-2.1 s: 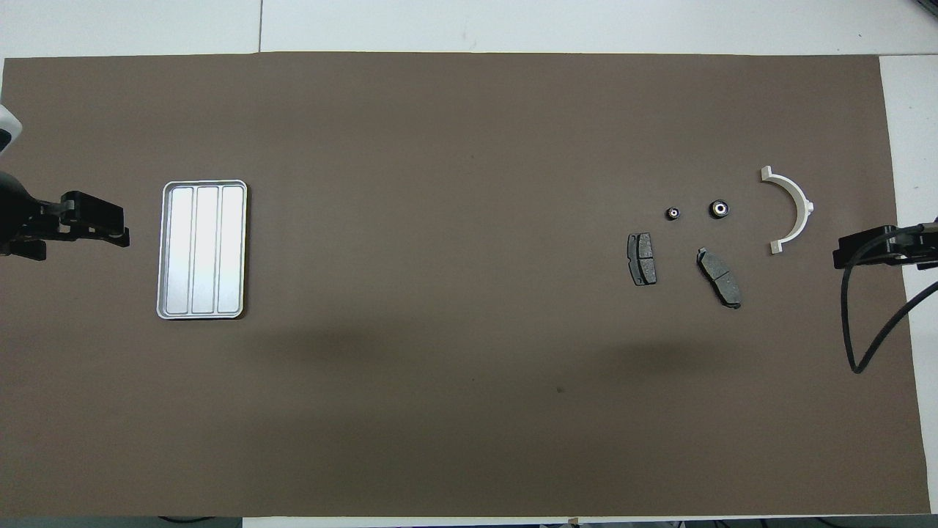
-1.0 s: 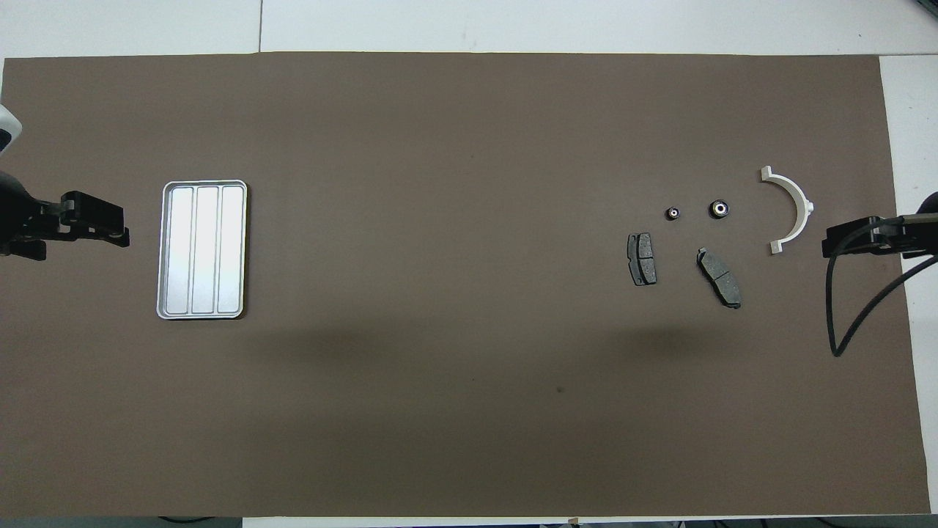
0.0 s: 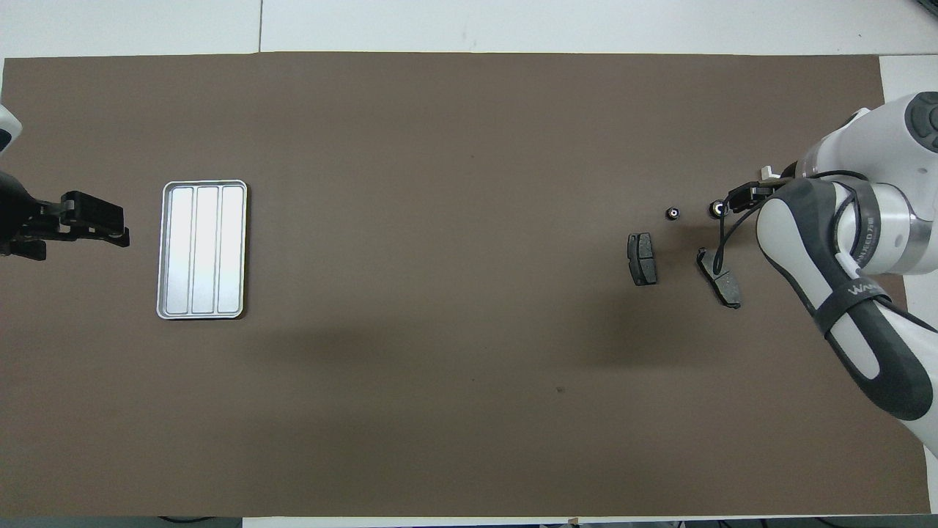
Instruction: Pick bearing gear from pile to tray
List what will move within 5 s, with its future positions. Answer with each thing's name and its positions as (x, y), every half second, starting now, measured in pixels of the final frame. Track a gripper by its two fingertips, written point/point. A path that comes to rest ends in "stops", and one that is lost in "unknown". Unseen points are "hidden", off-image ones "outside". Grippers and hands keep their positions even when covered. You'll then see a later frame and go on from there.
robot's right gripper: (794, 203)/(738, 206) (775, 202)/(722, 204) (758, 199)/(706, 200) (753, 200)/(702, 201) (750, 203)/(700, 205) (744, 204)/(703, 206) (731, 204)/(712, 205) (733, 181)/(712, 181) (574, 217)/(551, 210) (509, 253)/(489, 246) (493, 277)/(474, 271)

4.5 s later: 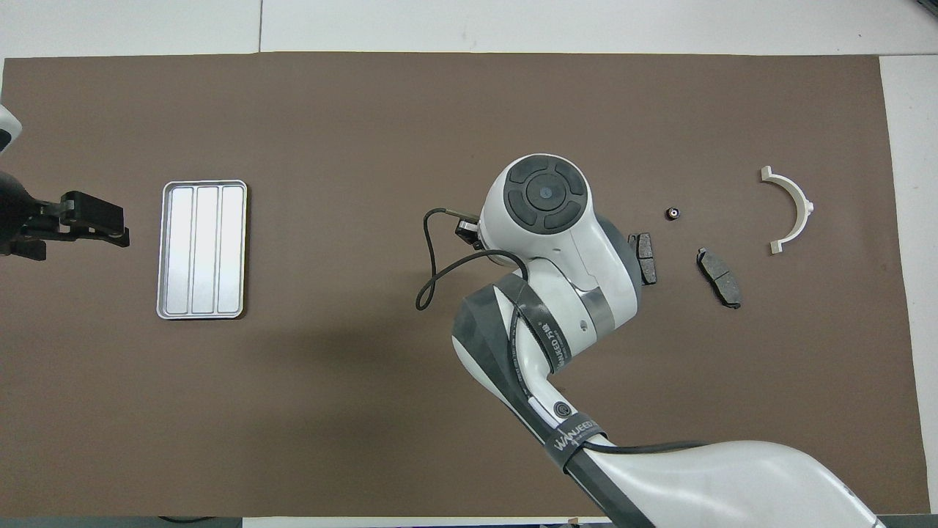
robot's left gripper: (119, 237)/(40, 250) (119, 237)/(40, 250) (119, 237)/(40, 250) (119, 237)/(40, 250) (119, 237)/(40, 250) (150, 235)/(71, 250) (362, 230)/(299, 255) (475, 256)/(427, 281) (490, 265)/(445, 290) (494, 280)/(453, 302) (491, 279)/(454, 299)
robot's right gripper: (509, 254)/(489, 247) (491, 278)/(473, 272) (485, 287)/(468, 282) (508, 283)/(467, 270) (628, 214)/(571, 204) (713, 212)/(660, 214) (712, 218)/(661, 220) (709, 216)/(660, 217) (704, 216)/(655, 217) (686, 216)/(665, 217) (690, 211)/(677, 211)

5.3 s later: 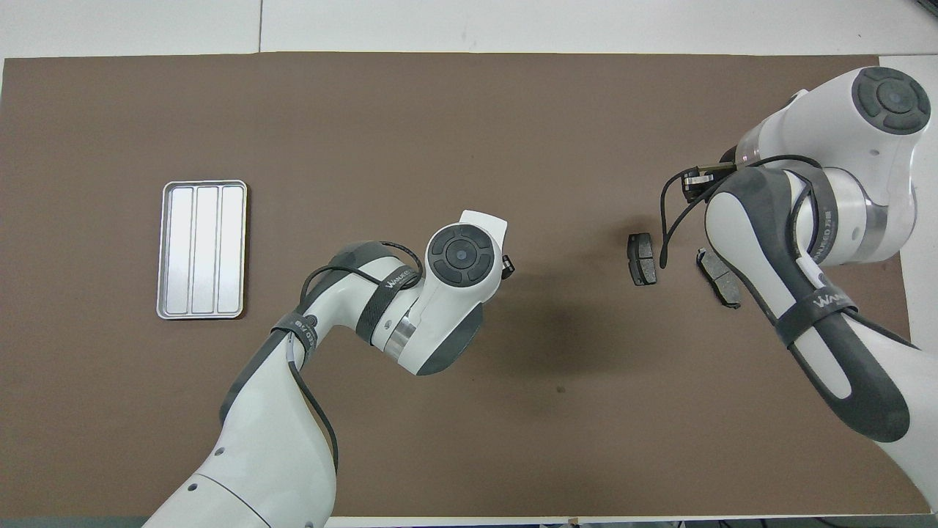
robot's left gripper: (488, 280)/(456, 297) (477, 279)/(461, 288) (380, 252)/(362, 260) (220, 265)/(199, 268) (214, 274)/(194, 275) (207, 275)/(188, 278) (212, 275)/(186, 278) (293, 229)/(242, 248) (463, 237)/(415, 265) (499, 262)/(456, 284) (492, 262)/(461, 281)
robot's right gripper: (705, 196)/(691, 196) (686, 194)/(672, 193) (658, 205)/(643, 204) (495, 276)/(481, 271) (493, 291)/(480, 286) (490, 289)/(478, 284) (490, 287)/(475, 281) (519, 249)/(468, 228) (688, 159)/(627, 166) (880, 208)/(805, 217) (884, 232)/(808, 240)

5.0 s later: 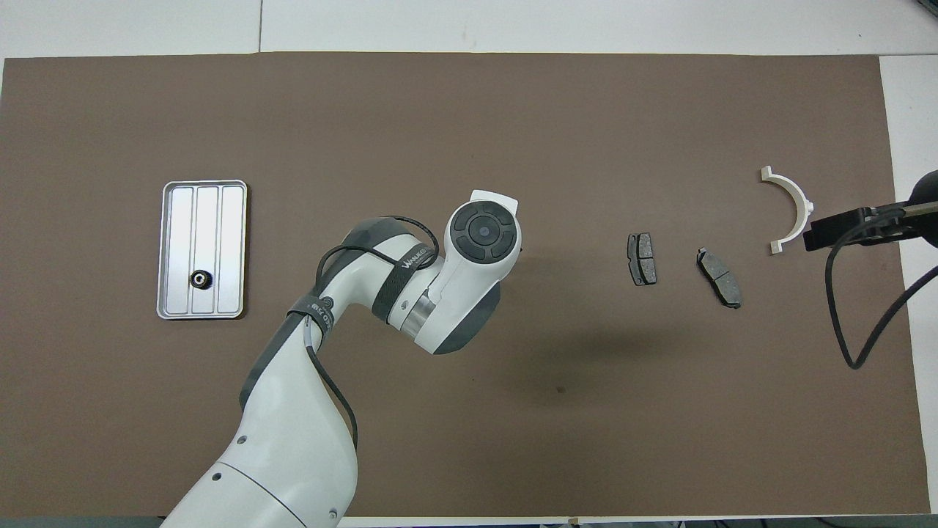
smaller black bearing gear: hidden hidden hidden hidden (252, 224) (215, 218) (204, 218) (205, 224) stops
robot's left gripper: (492, 262)/(460, 281) (494, 264)/(467, 281) (491, 269)/(473, 280) (464, 262)/(454, 269) (280, 226)/(266, 230) (203, 210)/(189, 212) (210, 214)/(196, 215) (211, 222)/(198, 223) (210, 220)/(185, 221) (166, 211)/(105, 216) (108, 263)/(36, 268)
robot's right gripper: (886, 233)/(810, 241) (923, 246)/(844, 250) (923, 253)/(843, 258) (919, 253)/(841, 258) stops

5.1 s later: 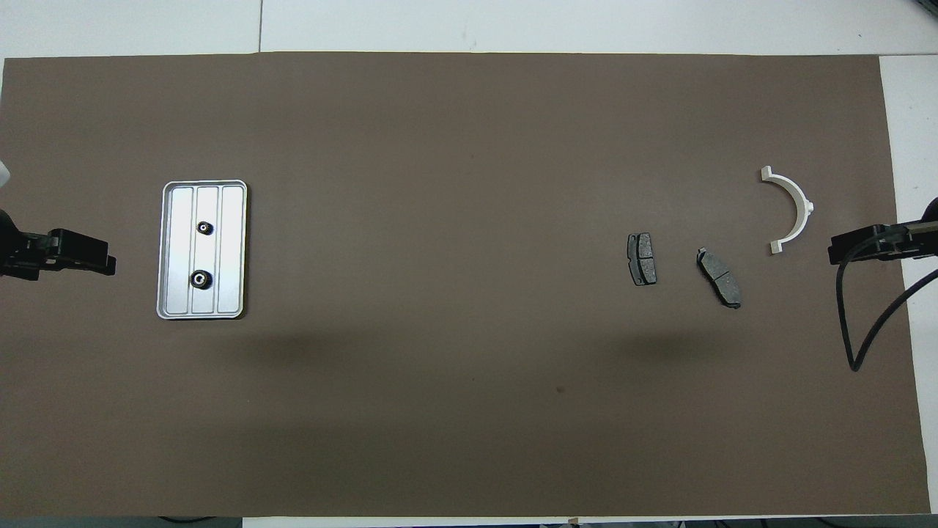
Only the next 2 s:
robot's left gripper: (106, 265)/(33, 271) (103, 261)/(31, 267) (101, 240)/(27, 245) (104, 237)/(29, 241) (103, 233)/(28, 238)

